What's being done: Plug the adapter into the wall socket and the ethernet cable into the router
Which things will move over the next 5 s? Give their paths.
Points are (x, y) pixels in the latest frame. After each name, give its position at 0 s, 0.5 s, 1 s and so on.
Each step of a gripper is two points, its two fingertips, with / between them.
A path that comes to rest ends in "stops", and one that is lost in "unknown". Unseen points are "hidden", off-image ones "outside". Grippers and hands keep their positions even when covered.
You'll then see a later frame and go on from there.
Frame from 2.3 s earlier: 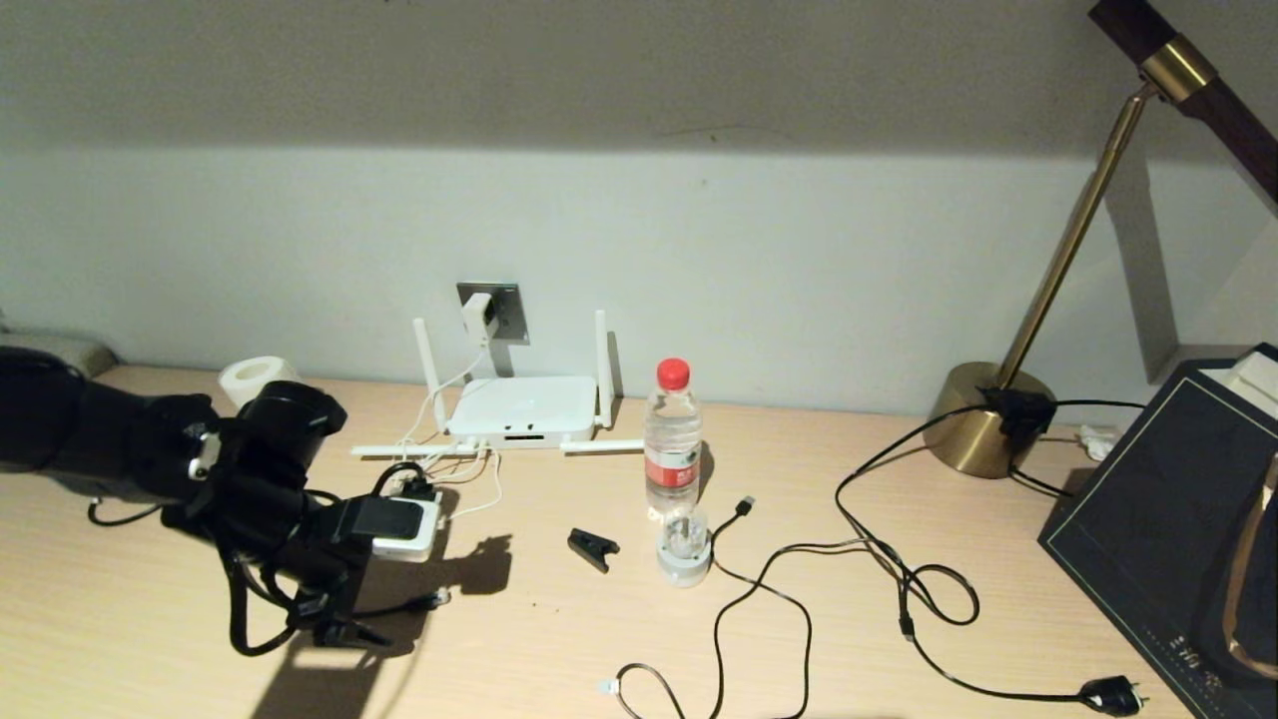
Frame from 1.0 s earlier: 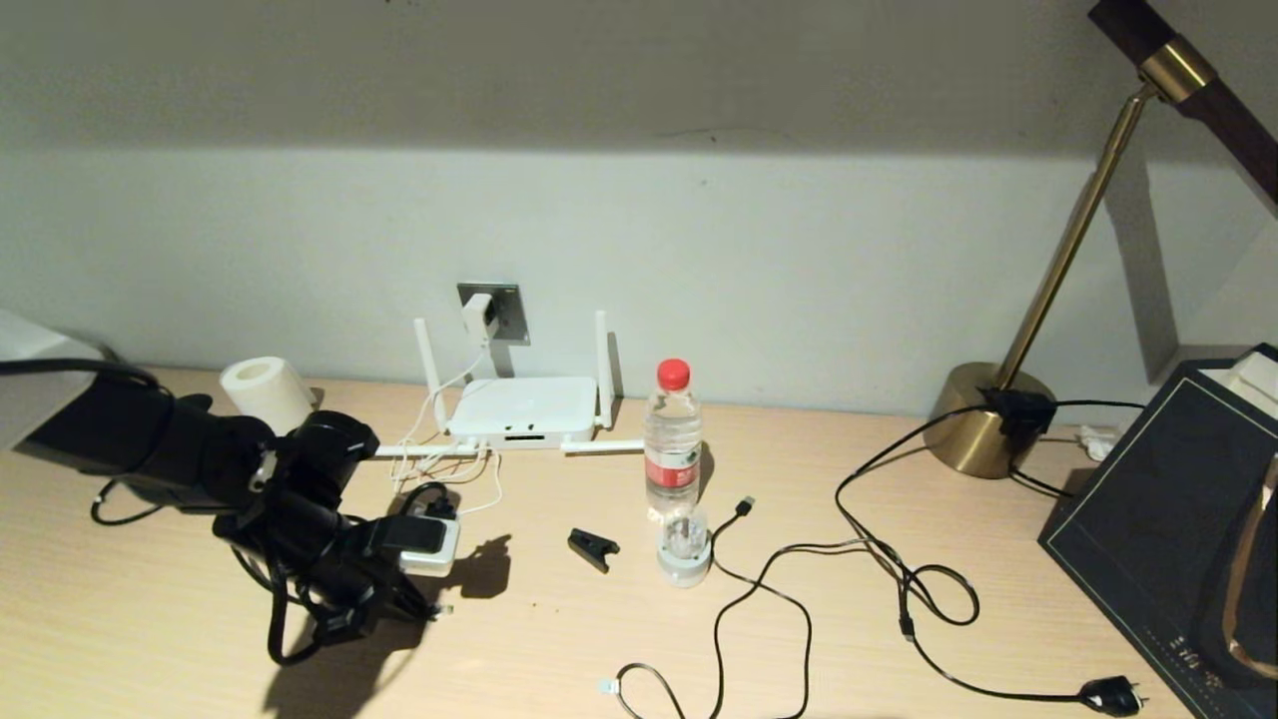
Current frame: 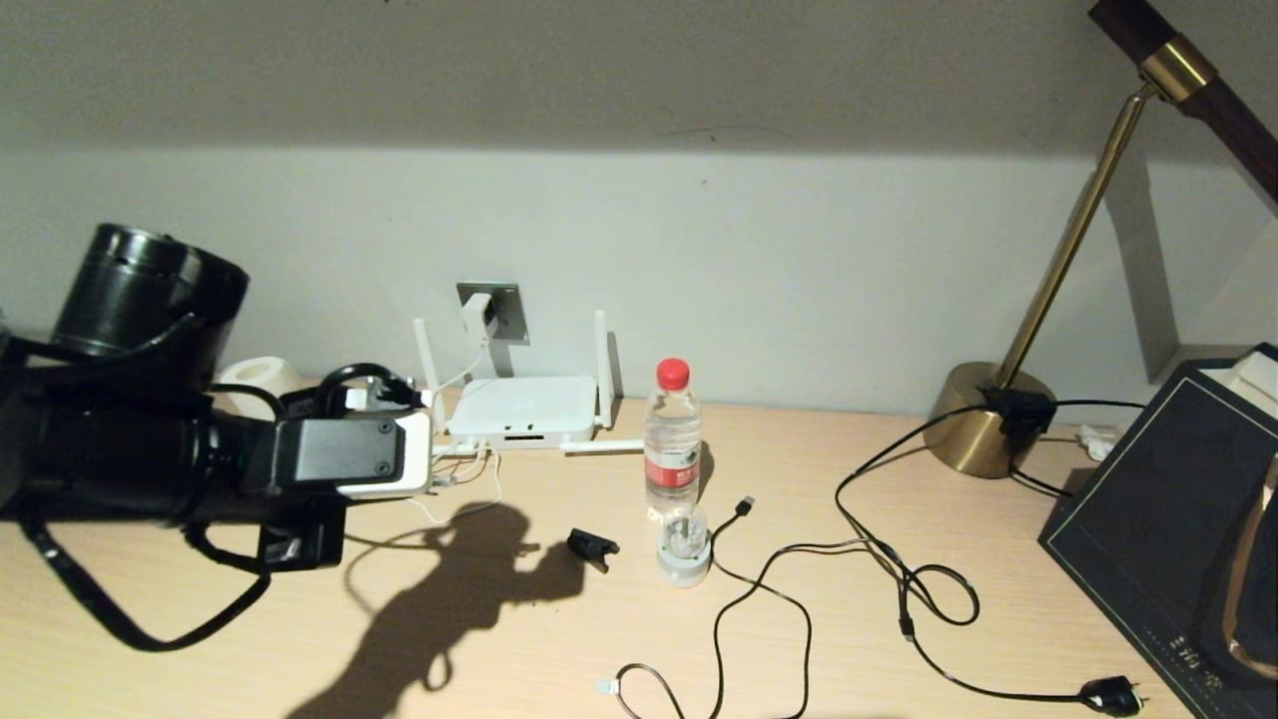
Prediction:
black ethernet cable: (300, 483) (300, 447) (317, 425) (354, 413) (399, 409) hidden hidden hidden hidden hidden hidden
robot's left gripper: (410, 472)/(410, 478) (420, 365)/(422, 371) (477, 312)/(479, 320) (552, 315)/(555, 323) (601, 344)/(603, 352) (655, 340)/(657, 349) (675, 329)/(677, 337) (684, 330)/(686, 338) (688, 324)/(691, 333) (697, 326)/(700, 334) (700, 328)/(702, 337)
robot's right gripper: outside outside outside (997, 366)/(997, 366) (825, 318)/(826, 330) (783, 296)/(790, 310) (751, 329)/(769, 317) (743, 344)/(759, 315) (740, 345)/(755, 311) (730, 344)/(745, 308) (719, 349)/(735, 310)

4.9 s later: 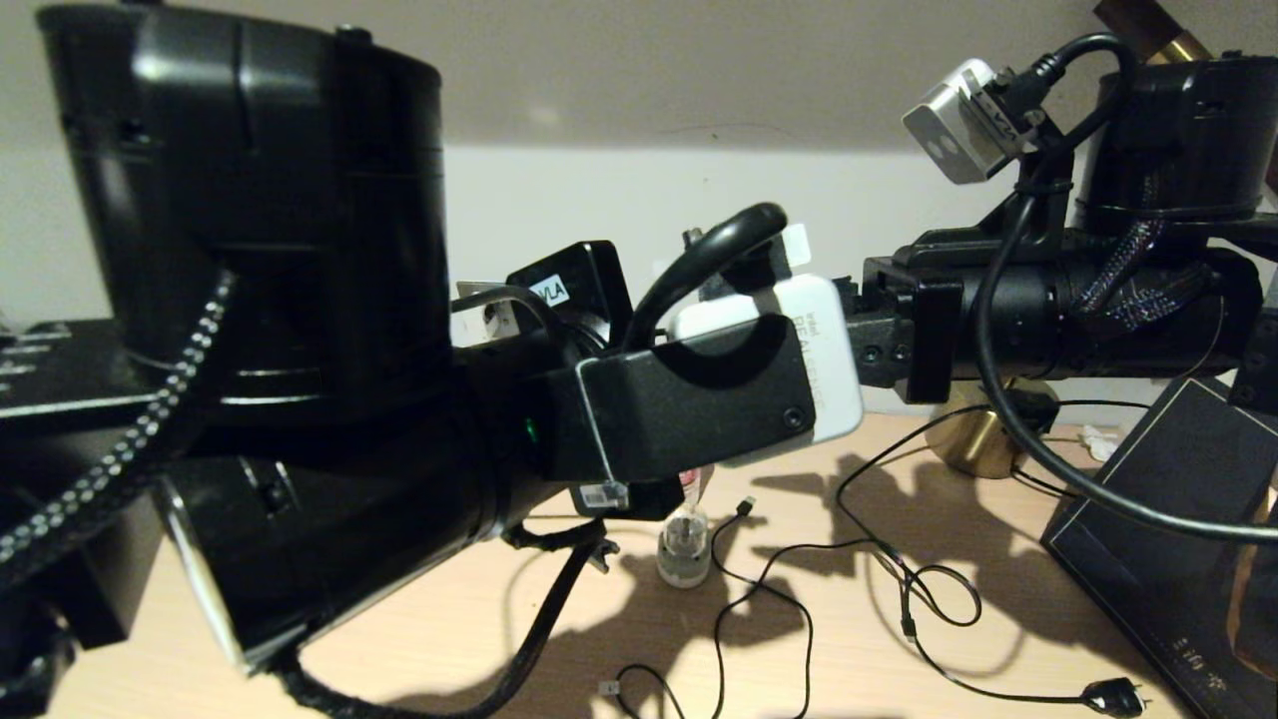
robot's left gripper: (700, 328)/(702, 336) (701, 327)/(703, 335) (699, 331)/(701, 339) (700, 333)/(703, 342) (702, 331)/(704, 340) (712, 323)/(717, 342) (693, 273)/(726, 394) (515, 307)/(568, 453) (524, 225)/(605, 364) (609, 193)/(687, 343) (646, 179)/(723, 336)
robot's right gripper: (720, 347)/(736, 308) (716, 356)/(731, 315) (716, 351)/(726, 325) (719, 339)/(720, 335) (718, 341)/(719, 338) (719, 343)/(721, 339) (724, 346)/(725, 343) (752, 314)/(755, 316) (757, 261)/(760, 271) (734, 237)/(736, 249) (736, 277)/(738, 288)

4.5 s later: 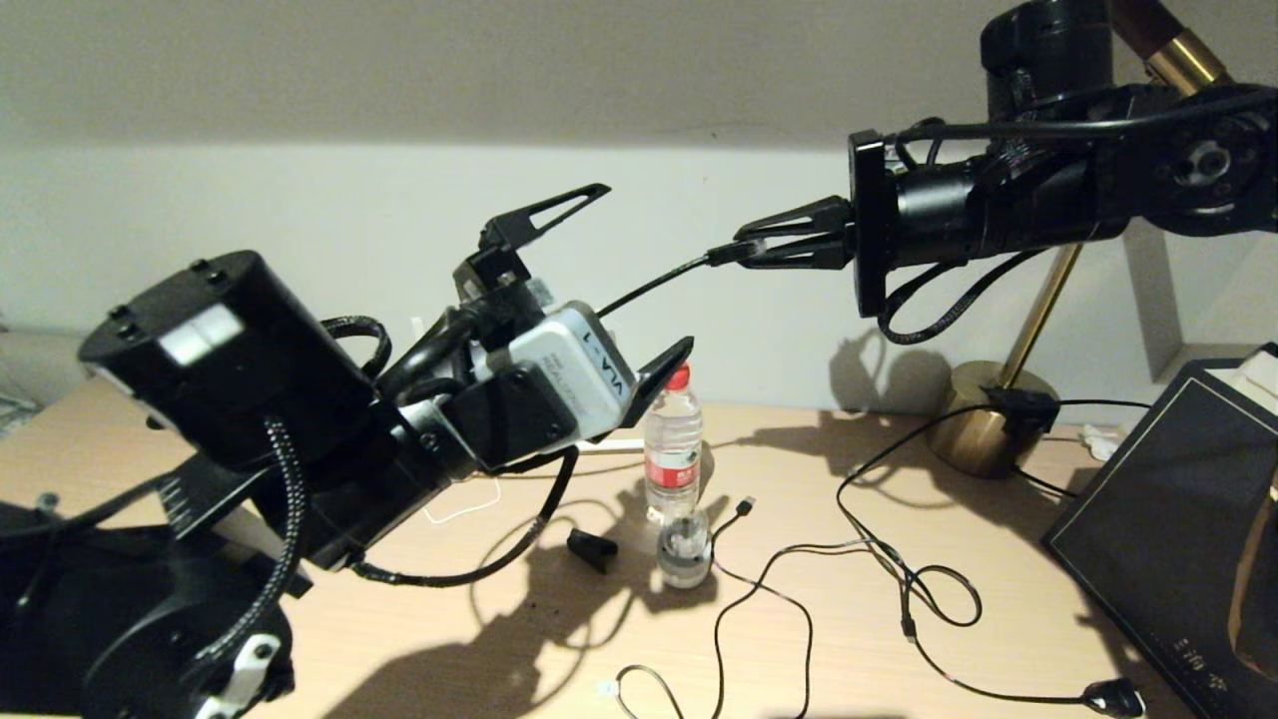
black ethernet cable: (479, 369) (478, 378) (476, 386) (473, 394) (460, 405) (446, 416) (441, 422) (441, 425) stops
robot's left gripper: (611, 193)/(689, 343) (649, 182)/(725, 338) (685, 238)/(743, 388) (675, 242)/(731, 389) (662, 237)/(718, 383) (659, 238)/(717, 386) (660, 246)/(717, 395) (663, 277)/(720, 430) (663, 261)/(723, 415) (658, 262)/(718, 413) (666, 292)/(702, 382)
robot's right gripper: (734, 241)/(736, 253) (736, 278)/(739, 289) (749, 264)/(752, 276) (749, 259)/(751, 272) (734, 277)/(737, 290) (708, 300)/(712, 313) (706, 299)/(709, 312) (706, 301)/(710, 314) (702, 306)/(706, 319) (696, 309)/(700, 322) (690, 314)/(694, 328)

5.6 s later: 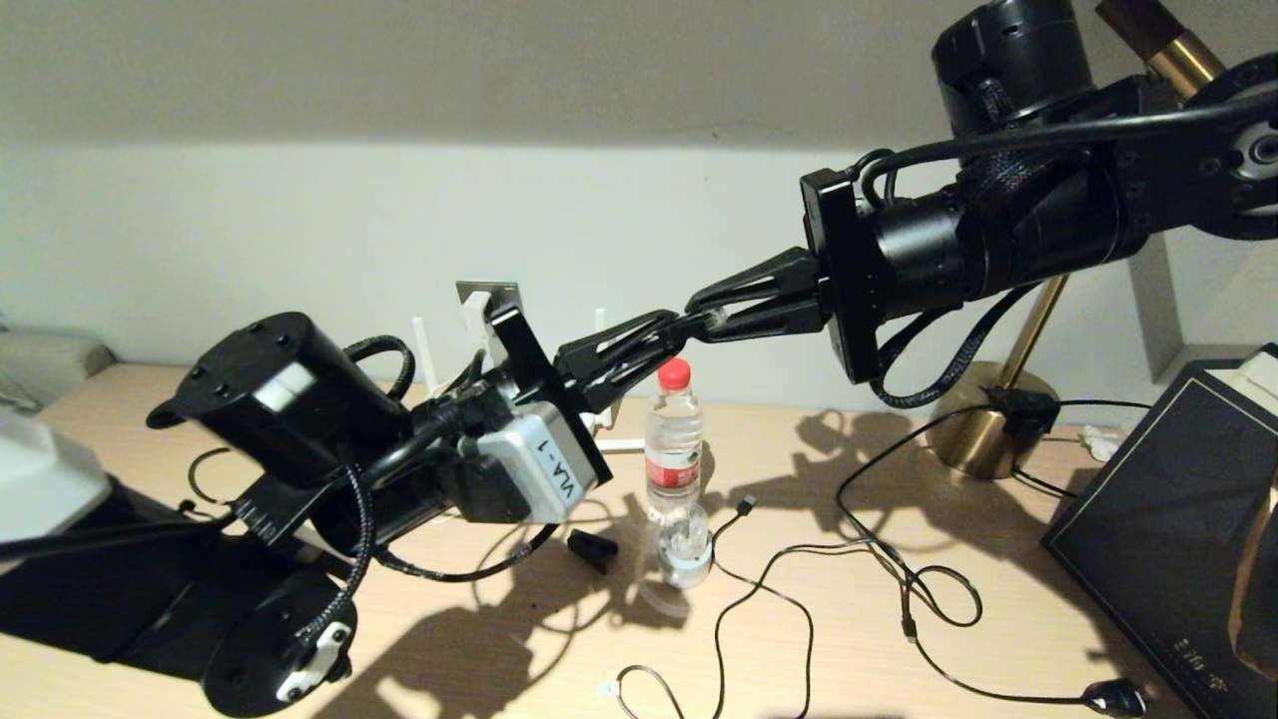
black ethernet cable: (429, 429) (429, 429) (369, 429) (295, 473) (244, 529) (234, 529) (223, 529) (205, 528) stops
robot's left gripper: (683, 335)/(687, 345) (682, 335)/(687, 345) (646, 312)/(652, 321) (521, 317)/(528, 322) (495, 495)/(501, 499) (513, 577)/(520, 582) (505, 578)/(511, 581) (494, 573)/(501, 575) (500, 608)/(507, 611) (506, 618)/(513, 621) (521, 646)/(528, 650)
robot's right gripper: (689, 315)/(694, 328) (681, 315)/(692, 344) (684, 255)/(720, 358) (850, 202)/(888, 325) (1047, 365)/(1074, 408) outside outside outside outside outside outside

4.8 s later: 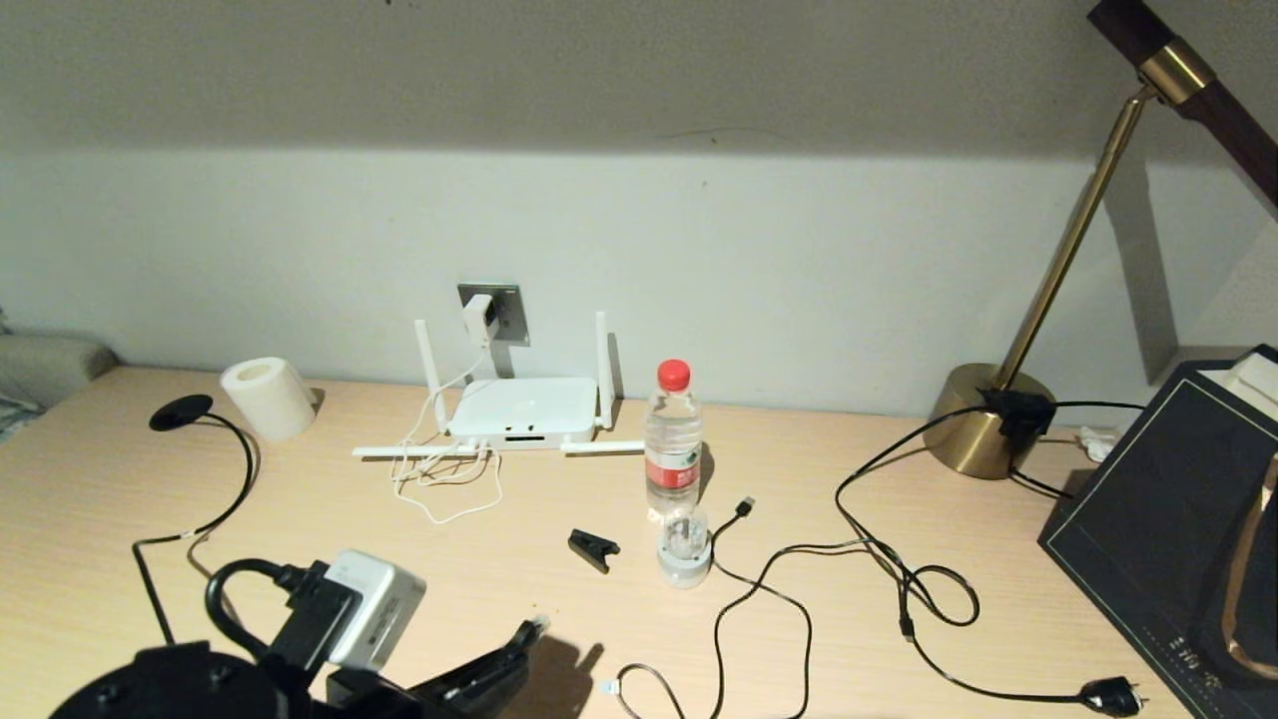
robot's left gripper: (517, 639)/(525, 642) (531, 640)/(539, 643) (540, 649)/(548, 652) (539, 640)/(546, 643) (553, 631)/(561, 635) (599, 609)/(607, 614) (540, 556)/(547, 559) (463, 510)/(470, 510) (461, 502)/(468, 503) (479, 493)/(485, 493) (497, 474)/(502, 474)

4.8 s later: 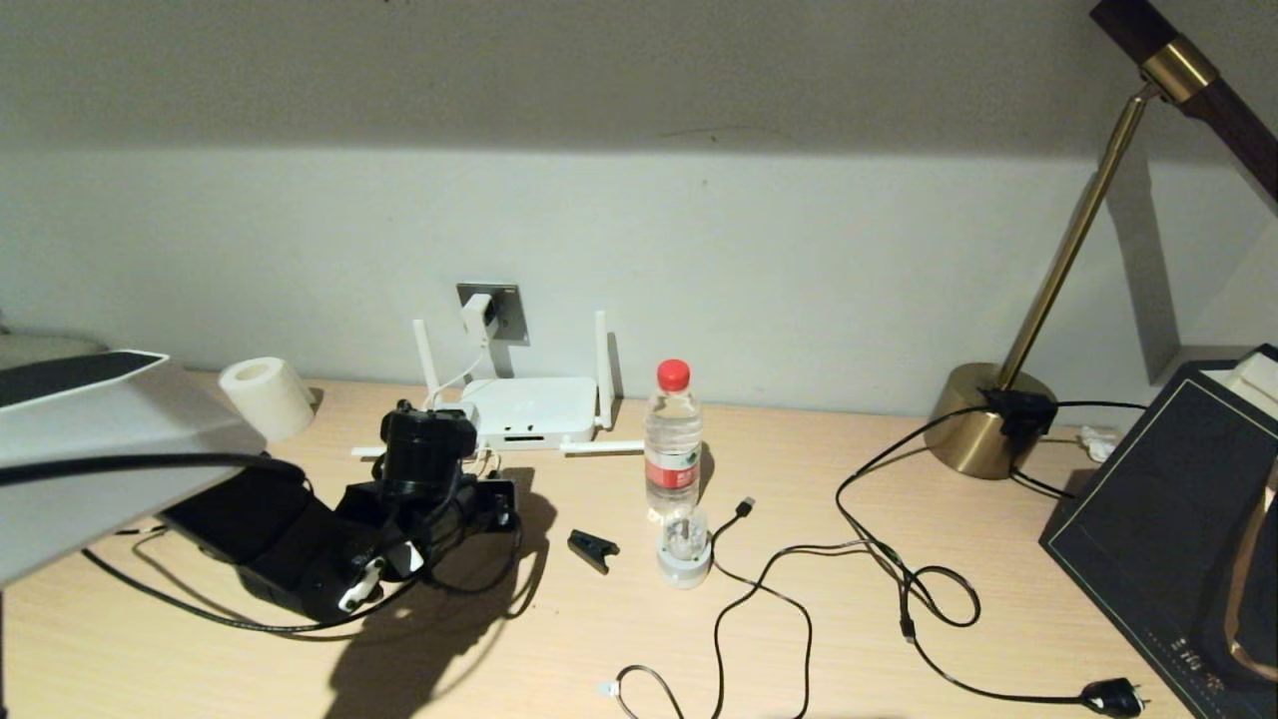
robot's left gripper: (490, 486)/(496, 486) (495, 478)/(500, 478) (503, 467)/(509, 467) (505, 462)/(510, 462) stops

